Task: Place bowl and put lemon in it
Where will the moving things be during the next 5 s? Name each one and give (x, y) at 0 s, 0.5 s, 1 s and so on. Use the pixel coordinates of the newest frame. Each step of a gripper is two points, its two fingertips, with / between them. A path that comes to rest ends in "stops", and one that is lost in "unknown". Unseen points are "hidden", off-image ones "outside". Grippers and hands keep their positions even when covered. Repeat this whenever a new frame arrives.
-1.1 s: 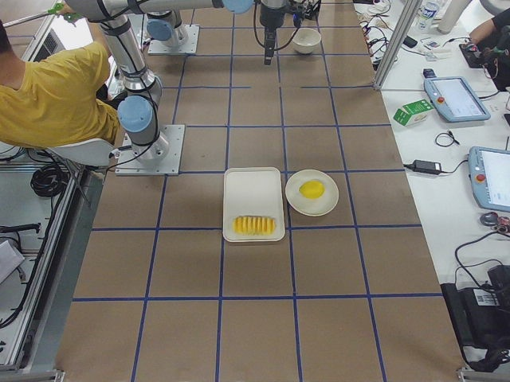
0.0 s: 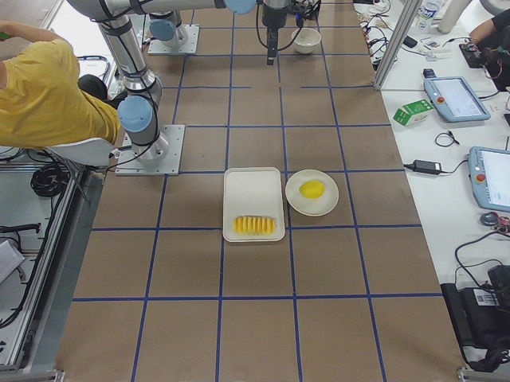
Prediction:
yellow lemon: (312, 189) (312, 189) (312, 189) (312, 189) (312, 189) (312, 189) (309, 175) (304, 148) (299, 121) (295, 95) (287, 72)
white bowl: (306, 41) hidden hidden hidden (306, 41) (306, 41) hidden hidden hidden (282, 77) (282, 77)
left gripper (near arm): (269, 65)/(271, 59) (288, 97)/(289, 89) (305, 128)/(306, 119) (310, 158)/(311, 147) (315, 188)/(315, 175) (315, 199)/(315, 186) (311, 184)/(311, 171) (304, 157)/(306, 144) (298, 129)/(301, 117) (293, 103)/(297, 91) (286, 79)/(290, 67)
right gripper (far arm): (300, 29)/(300, 24) (303, 31)/(303, 26) (305, 34)/(305, 29) (305, 35)/(305, 31) (305, 37)/(305, 33) (305, 37)/(305, 33) (302, 40)/(302, 36) (295, 45)/(295, 42) (288, 51)/(288, 48) (284, 64)/(284, 60) (290, 43)/(290, 39)

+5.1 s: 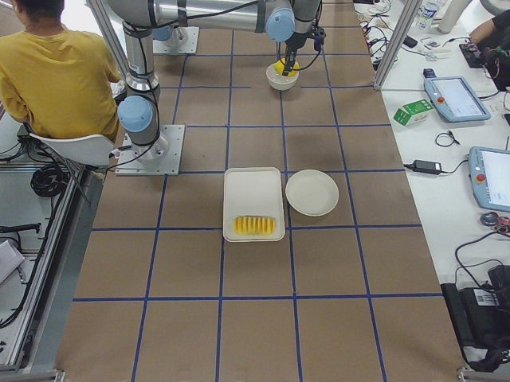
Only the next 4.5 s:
yellow lemon: (286, 68) (286, 68) (285, 68) (284, 68) (283, 73) (282, 76) stops
right gripper (far arm): (292, 38)/(292, 33) (294, 35)/(294, 30) (295, 31)/(295, 27) stops

